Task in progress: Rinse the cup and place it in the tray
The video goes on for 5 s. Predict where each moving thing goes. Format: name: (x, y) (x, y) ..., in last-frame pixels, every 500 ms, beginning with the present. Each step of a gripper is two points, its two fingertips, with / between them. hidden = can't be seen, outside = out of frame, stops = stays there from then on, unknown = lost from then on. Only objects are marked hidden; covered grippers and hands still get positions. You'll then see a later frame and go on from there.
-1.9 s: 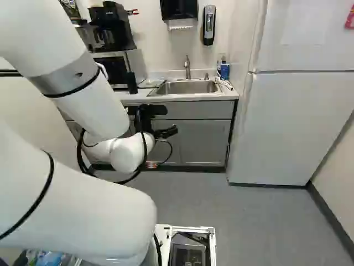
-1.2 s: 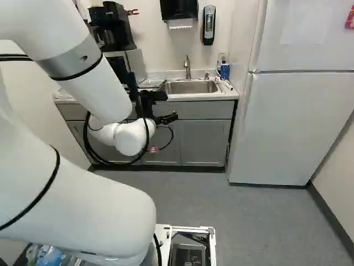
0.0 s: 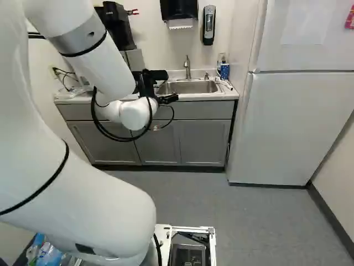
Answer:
black robot gripper: (149, 96)/(176, 95) (149, 90)/(177, 90) (149, 85)/(177, 85) (149, 81)/(177, 80) (149, 77)/(177, 76) (149, 72)/(177, 72) (148, 68)/(177, 67) (148, 63)/(176, 63) (147, 59)/(176, 58) (147, 55)/(176, 54) (147, 53)/(176, 53)

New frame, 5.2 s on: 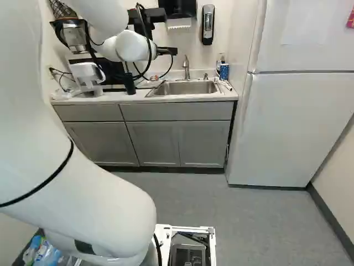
metal faucet handle: (186, 59) (183, 59) (177, 60) (173, 61) (176, 61) (182, 62) (186, 62) (190, 62) (200, 63) (205, 64) (205, 64)
dark tumbler cup: (129, 84) (123, 86) (113, 88) (105, 91) (105, 92) (107, 92) (110, 92) (113, 92) (119, 93) (121, 94) (117, 96)

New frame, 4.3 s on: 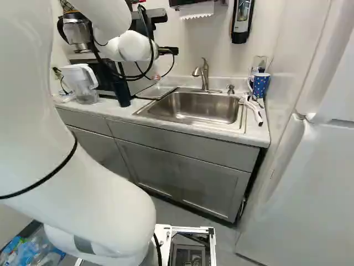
dark tumbler cup: (122, 94) (119, 95) (115, 97) stops
black robot gripper: (149, 53)/(177, 52) (149, 53)/(177, 52) (149, 53)/(177, 52) (149, 53)/(177, 52) (150, 53)/(178, 52) (155, 54)/(183, 53) (161, 55)/(189, 56) (166, 57)/(193, 58) (170, 59)/(196, 59) (175, 59)/(200, 60) (179, 58)/(204, 59)

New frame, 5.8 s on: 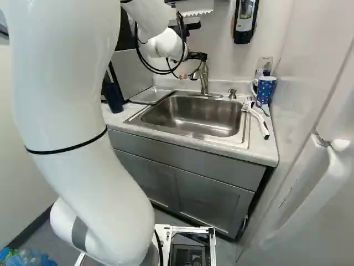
black robot gripper: (182, 57)/(206, 58) (184, 56)/(208, 57) (184, 55)/(207, 56) (177, 55)/(202, 56) (171, 56)/(196, 56) (162, 59)/(189, 60) (155, 68)/(182, 68) (153, 78)/(181, 78) (153, 87)/(181, 86) (157, 96)/(185, 95) (165, 100)/(192, 100)

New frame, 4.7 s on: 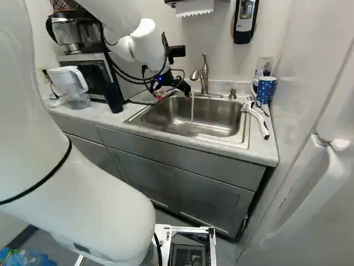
black robot gripper: (159, 99)/(188, 99) (168, 100)/(196, 100) (174, 100)/(202, 101) (177, 100)/(205, 101) (173, 100)/(201, 101) (163, 101)/(192, 101) (153, 102)/(182, 100) (143, 103)/(172, 101) (134, 104)/(163, 102) (123, 106)/(153, 102) (113, 107)/(143, 102)

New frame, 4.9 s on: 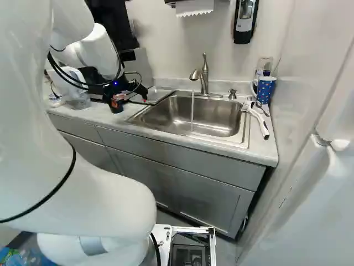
black robot gripper: (115, 107)/(145, 103) (105, 107)/(135, 102) (100, 108)/(130, 102) (99, 107)/(129, 101) (99, 107)/(128, 101) (99, 106)/(128, 101) (100, 105)/(128, 99) (101, 105)/(127, 99) (101, 104)/(126, 100) (102, 104)/(125, 100) (103, 103)/(122, 100)

